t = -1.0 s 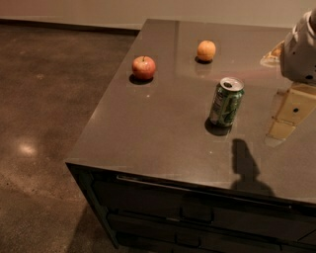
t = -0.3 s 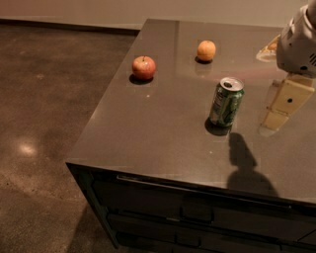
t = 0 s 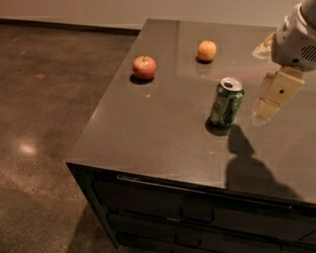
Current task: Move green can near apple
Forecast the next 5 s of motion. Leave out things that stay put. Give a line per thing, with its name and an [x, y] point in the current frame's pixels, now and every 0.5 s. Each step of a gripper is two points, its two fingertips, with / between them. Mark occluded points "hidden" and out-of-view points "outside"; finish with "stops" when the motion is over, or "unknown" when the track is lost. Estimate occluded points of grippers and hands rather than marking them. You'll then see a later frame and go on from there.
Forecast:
green soda can: [226, 102] [226, 102] [226, 102] [225, 102] [221, 100] [210, 91] [195, 76] [184, 68] [175, 67] [167, 70] [165, 69]
robot gripper: [258, 122]/[254, 54] [245, 114]/[245, 56] [236, 114]/[238, 64] [232, 110]/[233, 78] [226, 104]/[227, 85] [214, 95]/[215, 76] [198, 80]/[200, 61] [185, 72]/[187, 54] [174, 71]/[177, 53] [165, 72]/[169, 56] [163, 71]/[167, 55]

